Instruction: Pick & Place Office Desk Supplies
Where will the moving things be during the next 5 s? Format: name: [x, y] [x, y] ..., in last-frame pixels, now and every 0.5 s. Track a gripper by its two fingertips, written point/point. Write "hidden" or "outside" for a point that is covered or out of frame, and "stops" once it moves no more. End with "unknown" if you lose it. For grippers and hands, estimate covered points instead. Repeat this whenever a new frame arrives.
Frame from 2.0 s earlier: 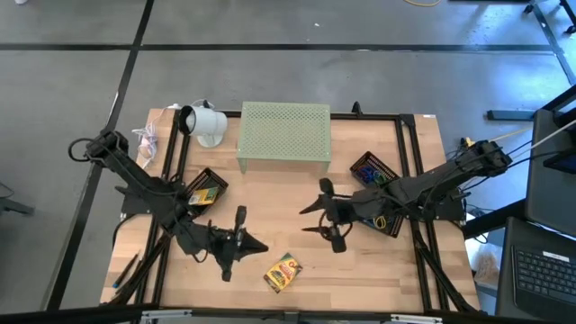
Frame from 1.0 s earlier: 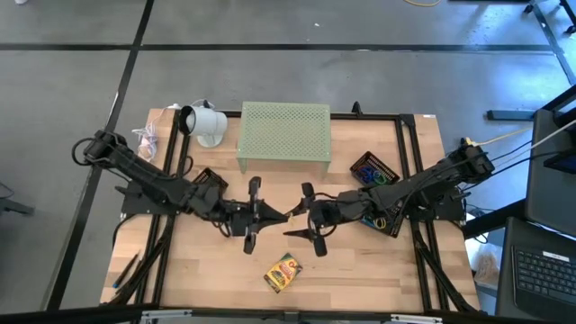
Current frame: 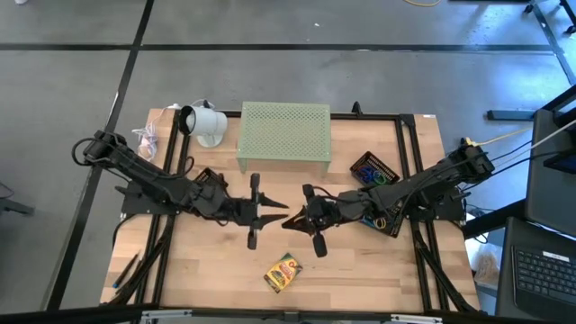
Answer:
tan rubber band: [298, 219] [323, 215] hidden hidden hidden [382, 222] stops
tan rubber band: [283, 271] [283, 271] [283, 271] [283, 271] [283, 271] [283, 271] [283, 271] [283, 271] [283, 271] [284, 269] [286, 260]
robot's left gripper: [289, 208]/[288, 215] [279, 210]/[278, 224] [271, 224]/[269, 239] [268, 227]/[266, 242] [266, 228]/[265, 243] [260, 240]/[257, 253] [269, 255]/[263, 267] [279, 263]/[271, 274] [281, 266]/[273, 274] [280, 266]/[279, 266] [283, 257]/[283, 257]
robot's right gripper: [282, 226]/[282, 226] [308, 219]/[308, 219] [371, 209]/[371, 209] [381, 214]/[383, 212] [384, 215]/[392, 209] [377, 212]/[386, 206] [361, 211]/[369, 204] [355, 208]/[363, 201] stops

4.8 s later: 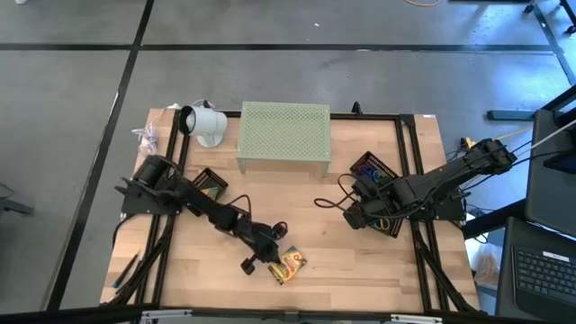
tan rubber band: [284, 266] [289, 249] [291, 235] [295, 228] [296, 230] hidden hidden hidden [366, 205] [366, 207] hidden
robot's left gripper: [281, 263]/[280, 263] [286, 247]/[286, 247] [288, 232]/[288, 232] [291, 224]/[291, 224] [293, 216]/[293, 217] [290, 209]/[290, 216] [279, 211]/[278, 222] [277, 215]/[277, 225] stops
robot's right gripper: [354, 205]/[362, 198] [331, 213]/[336, 204] [301, 229]/[302, 213] [289, 247]/[286, 229] [288, 239]/[287, 235] [289, 234]/[289, 234] [330, 209]/[330, 209] [360, 211]/[360, 211] [399, 204]/[399, 204] [368, 206]/[368, 206] [359, 206]/[359, 206]

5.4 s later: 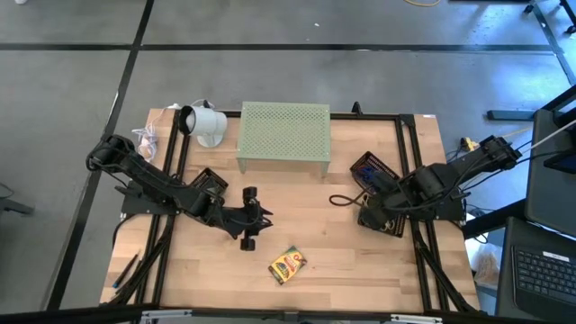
yellow crayon box: [287, 265] [287, 265] [287, 265] [287, 265] [287, 265] [287, 265] [287, 265] [288, 265] [289, 263] [285, 254] [280, 225]
robot's left gripper: [273, 215]/[272, 224] [272, 215]/[272, 224] [272, 215]/[272, 224] [270, 230]/[269, 239] [268, 267]/[260, 278] [269, 275]/[262, 281] [273, 277]/[267, 282] [275, 270]/[270, 274] [274, 268]/[274, 268] [277, 258]/[277, 258] [278, 224]/[278, 224]
robot's right gripper: [379, 207]/[379, 207] [391, 214]/[391, 214] [389, 214]/[394, 211] [364, 218]/[369, 212] [343, 216]/[347, 209] [342, 213]/[347, 206] stops

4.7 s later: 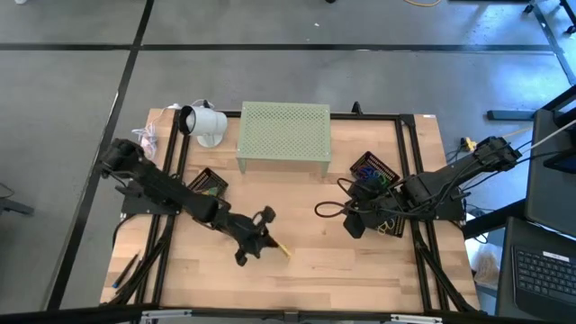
yellow crayon box: [280, 248] [281, 210] [271, 206] [271, 206] [271, 206] [271, 206] [271, 205] [272, 203] [274, 206] [276, 218] [278, 229]
robot's left gripper: [278, 247]/[278, 247] [276, 208]/[276, 208] [265, 185]/[265, 185] [263, 214]/[263, 216] [272, 216]/[272, 225] [275, 220]/[275, 228] [273, 216]/[274, 220] [272, 217]/[272, 217] [274, 218]/[274, 218] [271, 211]/[271, 211] [265, 237]/[265, 239]
robot's right gripper: [342, 211]/[346, 205] [341, 208]/[346, 201] [339, 191]/[345, 184] [339, 190]/[344, 183] [338, 190]/[344, 183] [338, 190]/[344, 183] [338, 190]/[344, 183] [335, 195]/[340, 188] [332, 195]/[336, 190] [321, 204]/[324, 198] [307, 223]/[309, 216]

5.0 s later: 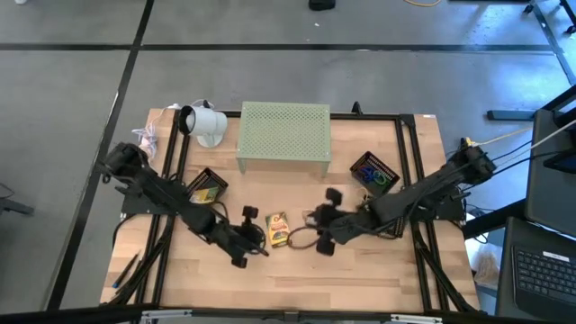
robot's left gripper: [265, 237]/[265, 239] [264, 211]/[264, 216] [264, 204]/[264, 207] [268, 218]/[267, 219] [267, 218]/[267, 219] [267, 223]/[266, 224] [266, 227]/[265, 228] [266, 226]/[266, 227] [264, 224]/[264, 225] [263, 232]/[260, 240] [272, 223]/[270, 235]
robot's right gripper: [307, 223]/[309, 216] [296, 250]/[294, 239] [290, 252]/[288, 243] [289, 247]/[288, 238] [290, 255]/[289, 246] [288, 248]/[288, 239] [288, 244]/[288, 240] [288, 244]/[288, 243] [285, 244]/[285, 244] [283, 236]/[283, 236] [280, 228]/[280, 228]

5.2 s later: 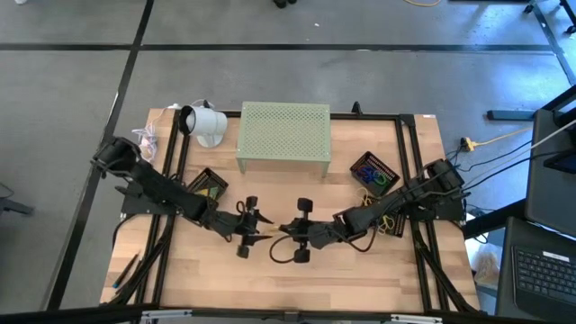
yellow crayon box: [275, 229] [275, 228] [275, 228] [275, 225] [261, 203] [232, 184] [203, 184] [200, 184] [203, 191] stops
robot's left gripper: [274, 225]/[272, 236] [275, 230]/[274, 232] [276, 228]/[276, 229] [276, 227]/[276, 227] [267, 204]/[267, 204] [232, 178]/[232, 178] [206, 173]/[206, 173] [199, 180]/[199, 180] [200, 182]/[202, 185] [203, 180]/[207, 187] [228, 188]/[231, 196]
robot's right gripper: [280, 228]/[280, 228] [280, 228]/[280, 228] [280, 228]/[280, 228] [280, 234]/[282, 221] [296, 233]/[299, 216] [298, 236]/[301, 218] [298, 236]/[301, 218] [298, 236]/[301, 218] [298, 236]/[301, 218] [298, 236]/[301, 218] [315, 239]/[320, 225]

